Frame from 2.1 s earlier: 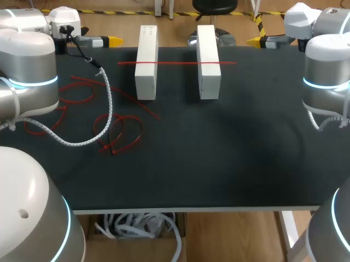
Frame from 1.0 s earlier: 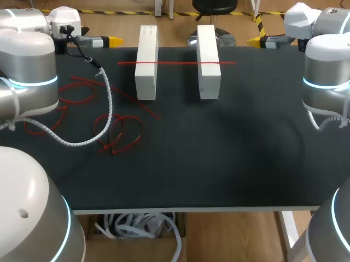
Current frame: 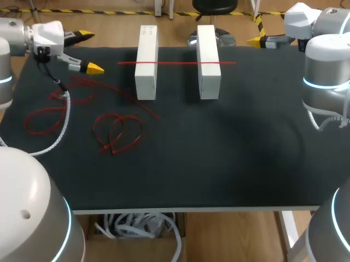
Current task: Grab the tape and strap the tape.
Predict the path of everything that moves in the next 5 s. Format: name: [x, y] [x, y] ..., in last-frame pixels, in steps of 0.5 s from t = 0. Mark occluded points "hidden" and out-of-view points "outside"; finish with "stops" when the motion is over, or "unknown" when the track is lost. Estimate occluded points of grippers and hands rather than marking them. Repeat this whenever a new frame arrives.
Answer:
robot's left gripper: [98, 50] [106, 61] [111, 64] [115, 63] [119, 60] [118, 60] [116, 61] [118, 63] stops

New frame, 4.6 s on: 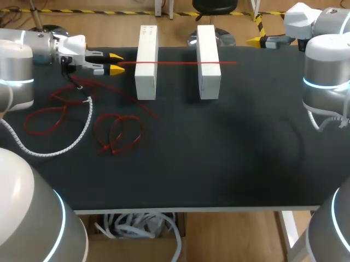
red zip tie: [177, 63] [177, 63] [177, 63] [177, 62] [177, 64] [174, 59] [175, 48] [184, 30] [194, 13] [200, 5] [203, 1]
robot's left gripper: [120, 64] [120, 63] [119, 63] [118, 63] [119, 63] [115, 52] [117, 36] [128, 17] [138, 8] outside outside

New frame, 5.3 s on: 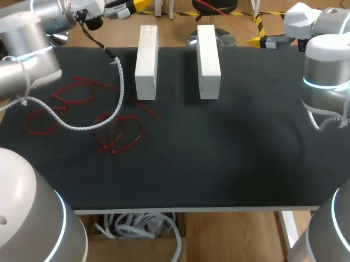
robot's right gripper: [265, 29] [265, 29] [265, 29] [265, 29] [271, 28] [265, 27] [266, 28] [258, 25] [256, 23] [259, 23] [251, 15]

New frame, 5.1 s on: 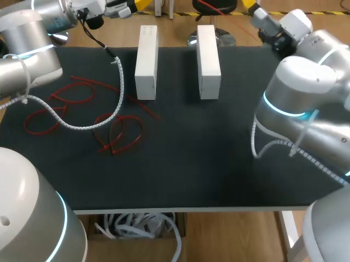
robot's right gripper: [251, 17] [245, 26] [242, 25] [238, 26] [238, 25] [238, 25] [247, 25] [256, 32] [258, 29] [258, 26] [255, 20]

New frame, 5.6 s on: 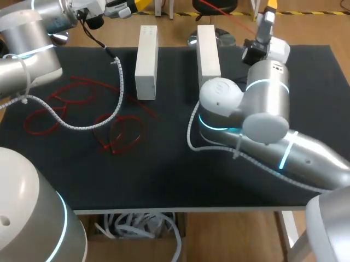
red zip tie: [205, 2] [205, 2] [205, 2] [205, 2] [206, 2] [208, 1] [209, 2] [207, 2] [205, 3] [202, 6] [197, 16]
robot's right gripper: [259, 21] [259, 19] [259, 18] [260, 16] [258, 17] [257, 18] [257, 20] [256, 20] [254, 21] [253, 24] [251, 25]

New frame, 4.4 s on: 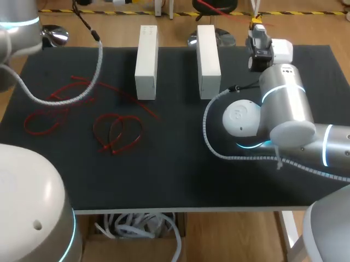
red zip tie: [203, 4] [197, 16] [195, 16] [192, 17] [189, 20] [189, 20] [188, 24] [186, 28] stops
robot's right gripper: [254, 23] [251, 26] [250, 26] [247, 28] [245, 28] [243, 29] [242, 30] [242, 31] [242, 31] [238, 30] [239, 16]

